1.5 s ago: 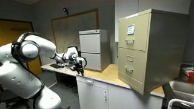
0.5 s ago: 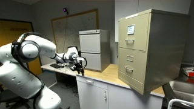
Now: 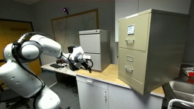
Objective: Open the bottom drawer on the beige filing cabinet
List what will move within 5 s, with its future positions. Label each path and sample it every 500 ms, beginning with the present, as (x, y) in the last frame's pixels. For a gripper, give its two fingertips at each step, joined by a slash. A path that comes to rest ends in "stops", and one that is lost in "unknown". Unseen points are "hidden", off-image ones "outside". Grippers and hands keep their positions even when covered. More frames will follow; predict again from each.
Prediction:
gripper: (91, 72)/(87, 70) (103, 72)/(99, 68) (110, 74)/(107, 68) (110, 74)/(107, 68) (109, 71)/(106, 65) (117, 69)/(114, 62) (124, 69)/(121, 62) (128, 72)/(125, 64) (135, 77)/(132, 69) (137, 76)/(134, 69) (135, 75)/(132, 67)

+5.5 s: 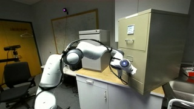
beige metal drawer with silver handle: (132, 65) (132, 65) (132, 65) (132, 65) (130, 66) (128, 67) (126, 68) (123, 69) (121, 71) stops
gripper: (130, 74)/(128, 66) (129, 75)/(127, 68) (128, 73)/(127, 69) (128, 71)/(128, 70) (126, 72)/(125, 70) (122, 73)/(121, 72) (117, 74)/(117, 73) (112, 76)/(112, 74) (109, 80)/(108, 76) (107, 84)/(107, 76) (106, 84)/(107, 76)

